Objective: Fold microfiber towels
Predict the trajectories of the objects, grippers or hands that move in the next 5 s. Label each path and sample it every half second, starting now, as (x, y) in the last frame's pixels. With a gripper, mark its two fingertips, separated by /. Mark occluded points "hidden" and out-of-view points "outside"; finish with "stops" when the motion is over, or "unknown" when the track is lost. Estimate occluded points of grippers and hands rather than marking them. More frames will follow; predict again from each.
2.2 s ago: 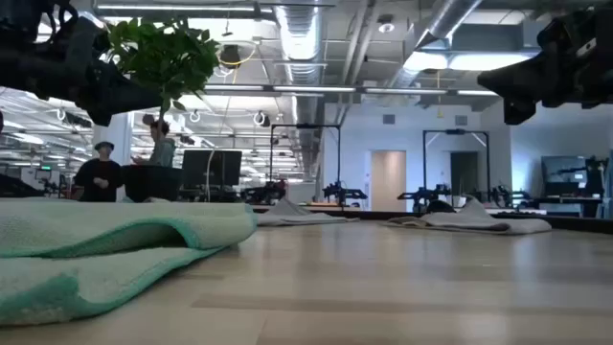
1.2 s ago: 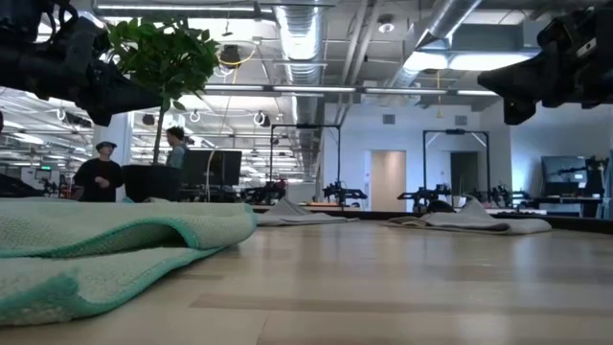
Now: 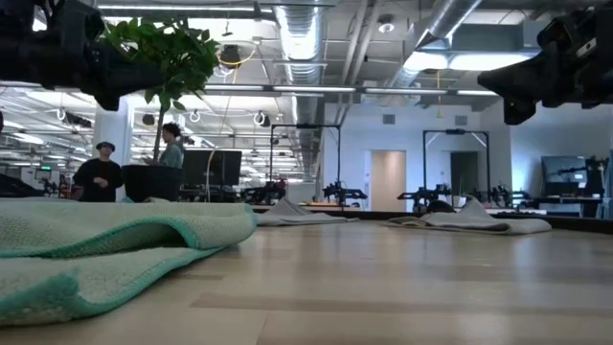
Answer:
robot's left gripper: (167, 78)/(167, 78) (167, 70)/(167, 70) (166, 69)/(166, 69) (173, 50)/(173, 50) (179, 81)/(179, 81) stops
robot's right gripper: (481, 78)/(477, 82) (481, 77)/(477, 82) (480, 63)/(476, 68) (463, 49)/(463, 50) (416, 74)/(417, 77) (375, 101)/(381, 108) (340, 155)/(351, 161) (328, 197)/(339, 201) (332, 210)/(341, 213) stops

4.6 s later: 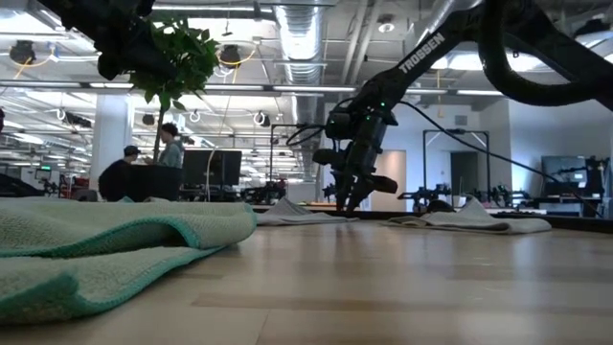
robot's left gripper: (179, 78)/(179, 78) (179, 78)/(179, 78) (180, 77)/(180, 77) (180, 77)/(180, 77) (180, 77)/(180, 77) (180, 75)/(180, 75) (180, 75)/(180, 75) (180, 76)/(180, 76) (184, 70)/(184, 70) (190, 75)/(190, 75) (195, 132)/(195, 132)
robot's right gripper: (337, 209)/(347, 213) (334, 214)/(344, 219) (337, 219)/(345, 223) (340, 220)/(341, 220) (337, 213)/(343, 215) (337, 216)/(349, 220) (338, 218)/(345, 220) (340, 220)/(343, 221) (353, 220)/(354, 220) (373, 199)/(373, 199) (368, 181)/(368, 181)

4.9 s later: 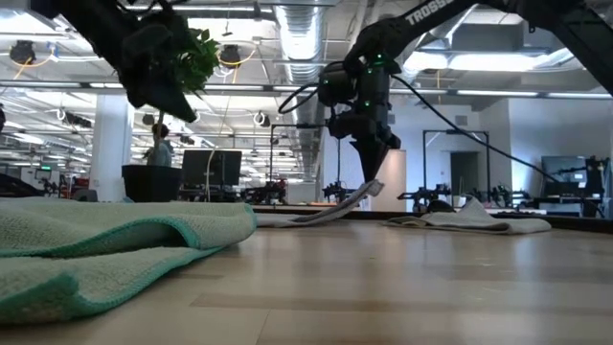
gray microfiber towel: (287, 215) (286, 215) (286, 215) (285, 214) (284, 214) (276, 209) (254, 202) (246, 201) (248, 194) (255, 181) (261, 177)
robot's left gripper: (196, 122)/(196, 122) (186, 172)/(187, 172) (197, 217)/(194, 220) (195, 228)/(192, 231) (173, 234)/(172, 235) (175, 216)/(175, 216) (189, 167)/(189, 167) (193, 168)/(193, 168) (219, 144)/(219, 144) (243, 105)/(243, 105) (246, 102)/(246, 102)
robot's right gripper: (368, 181)/(368, 181) (365, 181)/(365, 181) (363, 181)/(363, 181) (362, 181)/(362, 181) (361, 181)/(361, 181) (360, 176)/(360, 176) (359, 170)/(359, 171) (345, 165)/(346, 167) (298, 144)/(294, 146) (279, 131)/(277, 134) (265, 122)/(265, 125)

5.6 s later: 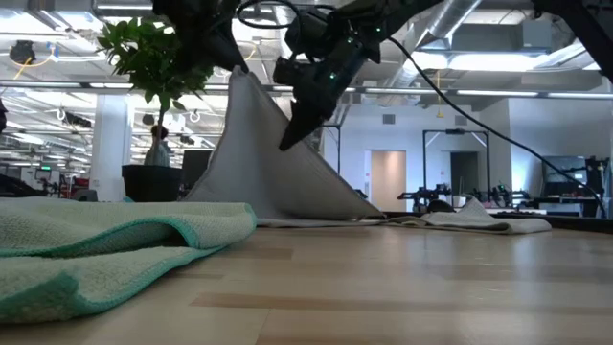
gray microfiber towel: (268, 172) (267, 168) (267, 163) (266, 161) (268, 159) (280, 146) (293, 139) (306, 133) (315, 136) (319, 145) (320, 144)
robot's left gripper: (247, 75)/(247, 75) (243, 59)/(243, 59) (238, 49)/(238, 49) (237, 50)/(237, 50) (237, 50)/(237, 50) (233, 47)/(233, 47) (251, 37)/(251, 37) (253, 24)/(253, 24) (238, 34)/(238, 34) (238, 41)/(238, 41) (218, 4)/(218, 4)
robot's right gripper: (282, 149)/(283, 149) (304, 161)/(304, 161) (326, 171)/(325, 170) (340, 175)/(339, 175) (346, 174)/(346, 174) (362, 112)/(362, 112) (373, 71)/(373, 71) (383, 46)/(383, 46) (397, 67)/(397, 67) (411, 96)/(411, 96) (443, 114)/(443, 114)

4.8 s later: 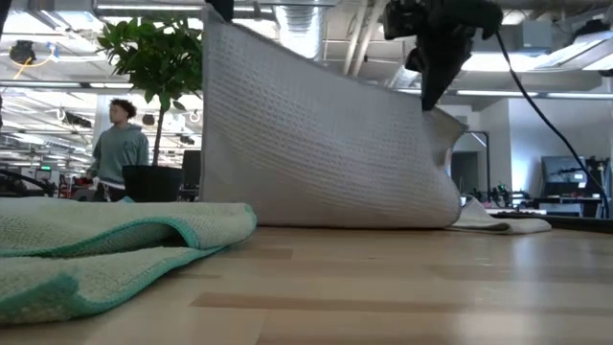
gray microfiber towel: (320, 144) (319, 146) (310, 160) (307, 175) (311, 190) (313, 199) (314, 204) (323, 220) stops
robot's left gripper: (227, 23)/(227, 23) (204, 31)/(204, 31) (193, 45)/(193, 45) (201, 98)/(201, 98) (199, 140)/(199, 140) (205, 172)/(205, 172) (207, 174)/(207, 174) (210, 173)/(215, 177) (205, 151)/(207, 152) (228, 174)/(228, 177) (236, 198)/(235, 202)
robot's right gripper: (428, 109)/(428, 109) (443, 106)/(443, 106) (422, 141)/(422, 141) (404, 148)/(404, 148) (386, 151)/(386, 151) (378, 175)/(378, 175) (372, 184)/(372, 184) (371, 185)/(371, 183) (392, 149)/(391, 152) (388, 101)/(385, 108) (383, 91)/(378, 99)

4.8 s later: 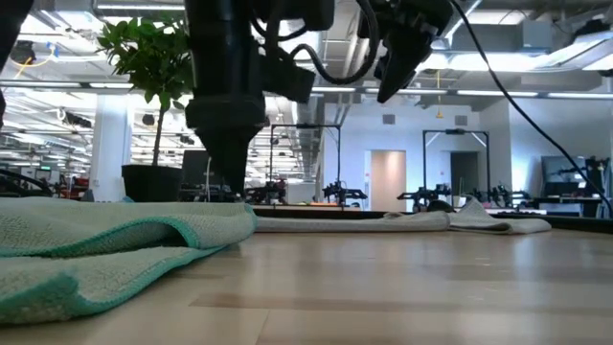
gray microfiber towel: (326, 223) (326, 223) (320, 218) (315, 212) (314, 207) (335, 199) (356, 202) (370, 208) (375, 218) stops
robot's left gripper: (237, 189)/(237, 192) (230, 209)/(229, 213) (212, 232)/(211, 237) (231, 212)/(231, 212) (289, 165)/(289, 165) (349, 150)/(349, 150) (379, 152)/(379, 152) (387, 153)/(387, 153) (378, 145)/(384, 145) (332, 51)/(337, 47) (309, 35)/(314, 31)
robot's right gripper: (385, 93)/(380, 101) (381, 91)/(377, 98) (381, 90)/(377, 98) (387, 86)/(382, 94) (412, 42)/(406, 52) (421, 32)/(415, 42) (420, 32)/(415, 42) (420, 33)/(414, 43) (421, 33)/(415, 43) (402, 104)/(397, 110) (386, 186)/(379, 187)

